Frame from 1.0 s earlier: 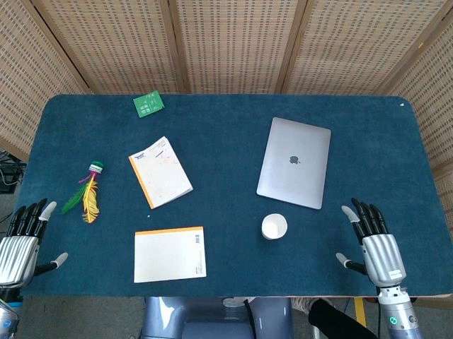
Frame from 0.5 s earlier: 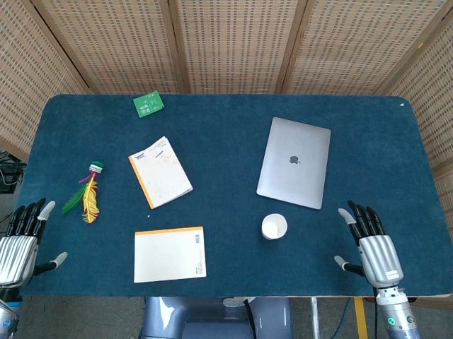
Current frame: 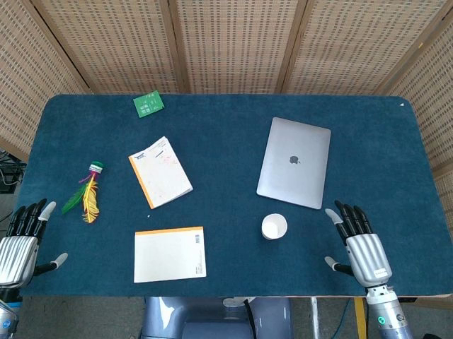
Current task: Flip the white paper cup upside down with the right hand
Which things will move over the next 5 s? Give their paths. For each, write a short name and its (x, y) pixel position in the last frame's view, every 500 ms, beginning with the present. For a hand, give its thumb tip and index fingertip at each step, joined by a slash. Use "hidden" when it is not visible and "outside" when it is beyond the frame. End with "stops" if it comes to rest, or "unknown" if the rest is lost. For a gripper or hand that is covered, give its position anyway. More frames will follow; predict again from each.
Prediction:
white paper cup: (274, 227) (274, 227) (274, 227) (274, 227) (273, 227) (256, 217) (255, 208) (262, 204) (271, 207) (273, 213) (273, 216)
right robot hand: (326, 258)/(326, 210) (296, 252)/(289, 206) (276, 249)/(268, 209) (275, 244)/(268, 211) (273, 240)/(268, 213) (257, 228)/(256, 203) (254, 218)/(257, 194) (264, 215)/(267, 189) (271, 218)/(274, 192) (265, 223)/(268, 199) (261, 227)/(261, 202)

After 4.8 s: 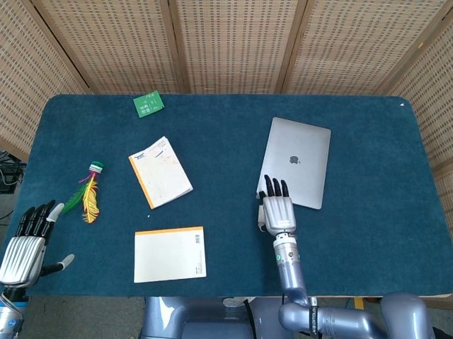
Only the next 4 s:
white paper cup: (273, 215) (273, 218) (273, 218) (268, 217) (253, 213) (253, 206) (257, 207) (261, 211) (265, 214)
right robot hand: (261, 226)/(263, 201) (260, 228)/(258, 202) (262, 228)/(260, 202) (259, 227)/(257, 203) (247, 221)/(249, 199) (248, 214)/(252, 192) (252, 214)/(256, 192) (259, 219)/(263, 193) (267, 224)/(269, 192)

